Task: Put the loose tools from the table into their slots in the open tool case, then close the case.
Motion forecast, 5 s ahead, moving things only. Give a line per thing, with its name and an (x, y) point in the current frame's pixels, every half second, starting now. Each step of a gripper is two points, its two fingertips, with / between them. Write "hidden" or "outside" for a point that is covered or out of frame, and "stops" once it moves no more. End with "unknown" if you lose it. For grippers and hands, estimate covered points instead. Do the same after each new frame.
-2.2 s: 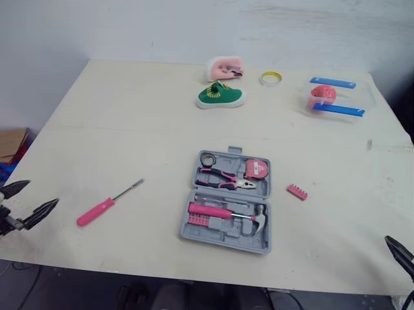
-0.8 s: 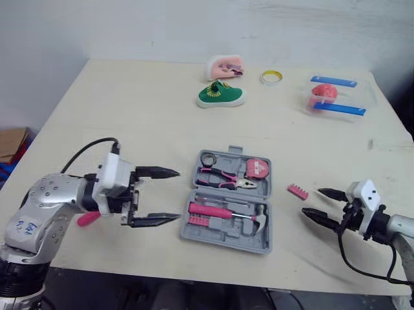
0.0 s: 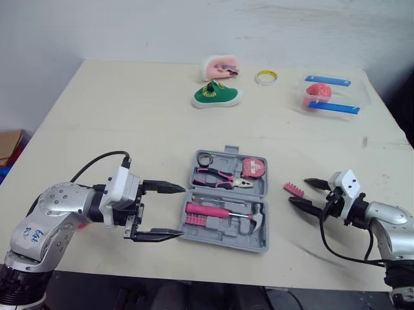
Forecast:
pink bit holder: (296, 191) (294, 191) (290, 181) (265, 201) (239, 221) (232, 225) stops
left gripper: (186, 190)/(185, 232) (186, 191)/(184, 234) (191, 189)/(186, 233) (191, 191)/(186, 235) (192, 194)/(187, 237) (193, 195)/(188, 238) (191, 200)/(187, 243) (188, 202)/(184, 244) (186, 194)/(182, 236) (185, 194)/(182, 235) (175, 188)/(175, 227)
right gripper: (303, 180)/(289, 199) (296, 188)/(291, 196) (292, 176)/(289, 187) (267, 195)/(264, 207) (241, 214)/(239, 226) (233, 219)/(231, 230) (230, 218)/(228, 231) (239, 211)/(238, 233) (244, 194)/(244, 218) (234, 218)/(234, 222) (244, 211)/(244, 215)

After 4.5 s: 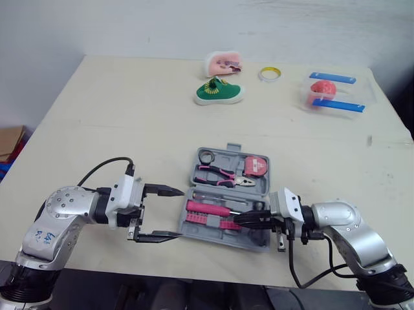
pink-handled screwdriver: hidden hidden (107, 205) (105, 205) (102, 206) (102, 206) (102, 206) (107, 203) (150, 212) (204, 224) (225, 228)
left gripper: (185, 194)/(182, 235) (175, 188)/(175, 227) (164, 183)/(168, 218) (109, 185)/(121, 213) (41, 189)/(65, 208) (53, 191)/(69, 213) (88, 194)/(102, 216) (103, 200)/(110, 211) (144, 211)/(147, 219) (192, 222)/(193, 230) (212, 227)/(213, 233)
right gripper: (234, 218)/(234, 222) (244, 211)/(244, 215) (254, 204)/(255, 208) (310, 196)/(300, 206) (378, 188)/(354, 206) (354, 163)/(330, 192) (287, 170)/(276, 213) (274, 178)/(266, 223) (279, 192)/(274, 235) (286, 207)/(283, 248) (284, 205)/(279, 247)

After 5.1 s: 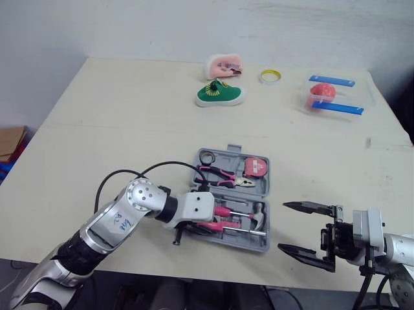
pink-handled screwdriver: (228, 228) (227, 235) (227, 235) (226, 235) (225, 235) (224, 236) (226, 236) (226, 236) (222, 233) (220, 230) (224, 230)
left gripper: (214, 227)/(216, 233) (216, 219)/(219, 245) (229, 203)/(226, 231) (227, 224)/(225, 230) (224, 229)/(222, 233) (212, 215)/(210, 219) (182, 179)/(182, 181) (195, 186)/(195, 189) (191, 185)/(190, 188) (181, 178)/(184, 183) (161, 151)/(178, 168)
right gripper: (283, 204)/(278, 245) (284, 207)/(279, 248) (287, 208)/(279, 247) (287, 209)/(279, 247) (287, 207)/(279, 245) (289, 202)/(281, 231) (293, 196)/(287, 205) (272, 201)/(272, 204) (264, 195)/(264, 198) (266, 186)/(263, 190) (297, 167)/(278, 177)

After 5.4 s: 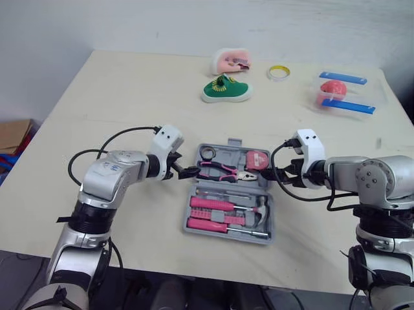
pink bit holder: (234, 220) (234, 220) (234, 219) (235, 206) (232, 197) (231, 198) hidden hidden hidden hidden hidden
pink-handled screwdriver: (226, 229) (226, 229) (225, 228) (227, 214) (224, 205) (222, 206) hidden hidden hidden hidden hidden
grey tool case: (231, 194) (231, 194) (230, 192) (233, 177) (232, 175) (229, 185) (229, 192) (229, 192) (229, 194) (229, 197) (234, 198)
left gripper: (183, 155)/(201, 170) (184, 158)/(201, 169) (195, 161)/(202, 167) (197, 151)/(200, 156) (183, 148)/(189, 160) (169, 152)/(178, 166) (179, 145)/(179, 147) (203, 149)/(203, 151) (200, 169)/(200, 172) (200, 180)/(199, 183) (213, 160)/(213, 163)
right gripper: (277, 168)/(260, 172) (273, 170)/(262, 175) (267, 170)/(262, 174) (269, 159)/(266, 162) (279, 159)/(270, 170) (289, 180)/(276, 197) (286, 213)/(285, 216) (265, 231)/(264, 234) (258, 216)/(257, 219) (264, 198)/(263, 201) (279, 199)/(278, 201)

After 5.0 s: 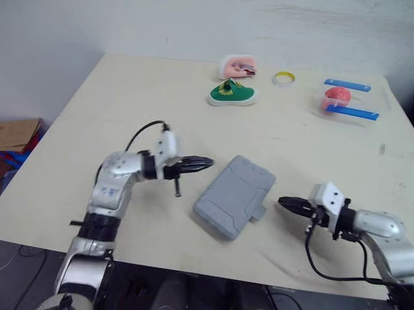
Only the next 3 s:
grey tool case: (234, 198) (229, 196) (227, 198) (220, 197) (218, 197) (221, 197) (223, 197)
left gripper: (213, 160)/(213, 163) (248, 190)/(248, 192) (243, 191)/(243, 193) (238, 191)/(238, 193) (236, 190)/(236, 193) (178, 177)/(182, 190) (135, 168)/(142, 187)
right gripper: (279, 199)/(278, 201) (259, 216)/(258, 220) (249, 211)/(248, 214) (241, 209)/(240, 212) (242, 207)/(241, 209) (287, 186)/(278, 205) (320, 171)/(305, 201)

